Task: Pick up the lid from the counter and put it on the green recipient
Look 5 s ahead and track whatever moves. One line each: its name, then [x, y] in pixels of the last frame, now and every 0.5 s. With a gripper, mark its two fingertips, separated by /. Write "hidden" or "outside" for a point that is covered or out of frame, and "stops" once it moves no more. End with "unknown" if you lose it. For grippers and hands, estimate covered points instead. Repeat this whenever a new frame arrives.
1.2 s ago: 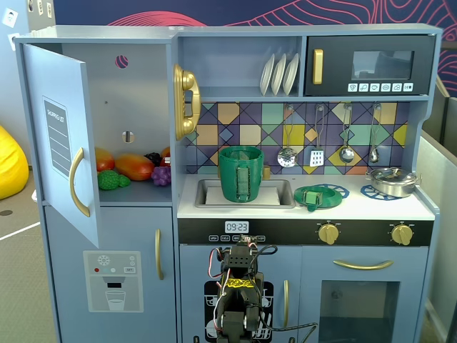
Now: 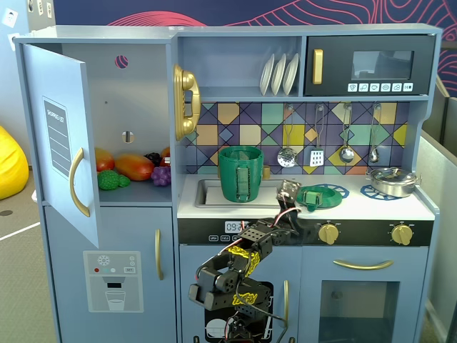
green lid: [318, 197] [318, 197] [318, 197] [318, 197] [316, 197] [310, 166] [280, 145] [253, 140] [238, 146] [238, 148] [240, 150]
black robot gripper: [296, 217]/[304, 218] [301, 204]/[317, 207] [305, 197]/[323, 199] [306, 194]/[322, 197] [305, 194]/[318, 197] [299, 163]/[312, 165] [272, 142]/[286, 143] [248, 136]/[262, 137] [235, 142]/[250, 142] [235, 144]/[249, 144] [237, 146]/[251, 146]

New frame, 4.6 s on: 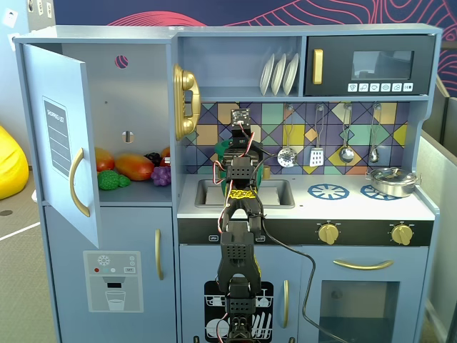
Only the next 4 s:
black robot gripper: [235, 144]/[249, 144] [237, 147]/[251, 147] [236, 148]/[253, 148] [235, 143]/[256, 143] [236, 162]/[253, 162] [240, 212]/[248, 212] [242, 238]/[246, 238] [241, 244]/[245, 244] [241, 249]/[245, 249]

